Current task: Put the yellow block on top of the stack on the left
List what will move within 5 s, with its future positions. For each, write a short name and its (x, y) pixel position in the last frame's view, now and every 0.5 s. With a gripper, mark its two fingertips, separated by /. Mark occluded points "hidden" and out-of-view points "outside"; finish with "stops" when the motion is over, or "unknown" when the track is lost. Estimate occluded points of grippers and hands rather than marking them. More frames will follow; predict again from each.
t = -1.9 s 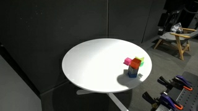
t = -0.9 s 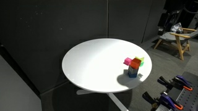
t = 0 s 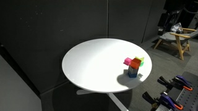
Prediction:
gripper: (168, 32)/(160, 36) (163, 32)/(155, 34) (157, 31)/(149, 33) (153, 30)/(145, 32) (149, 30)/(141, 32) (145, 35)/(138, 37) (144, 40)/(137, 42) (142, 44)/(136, 46) (142, 48)/(136, 51) (141, 51)/(134, 54) (142, 53)/(134, 56)

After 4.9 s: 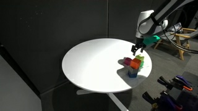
yellow-green block: (140, 59) (140, 59) (140, 59) (140, 59) (140, 59) (139, 57) (138, 52) (138, 47) (139, 41) (138, 41) (138, 40)
gripper: (141, 52)/(134, 55) (142, 53)/(135, 56) (143, 53)/(136, 56) (143, 54)/(136, 57) (143, 55)/(136, 57) (141, 55)/(137, 56) (140, 50)/(136, 52) (141, 44)/(136, 46) (141, 39)/(136, 40) (141, 35)/(136, 36) (139, 35)/(134, 37)

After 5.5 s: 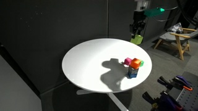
yellow-green block: (137, 39) (139, 42) (141, 46) (142, 49) (141, 51) (138, 53) (137, 55) (137, 56) (137, 56) stops
gripper: (139, 36)/(134, 38) (141, 39)/(137, 41) (143, 42)/(138, 44) (143, 45)/(139, 48) (142, 47)/(138, 50) (140, 49)/(136, 52) (139, 51)/(135, 54) (138, 52)/(135, 55) (138, 52)/(134, 55) (138, 53)/(134, 56) (140, 51)/(133, 55)

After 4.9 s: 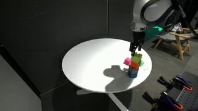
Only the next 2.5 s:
gripper: (140, 51)/(133, 55) (139, 49)/(133, 54) (141, 43)/(134, 47) (148, 34)/(140, 37) (160, 27)/(151, 29) (167, 22)/(159, 24)

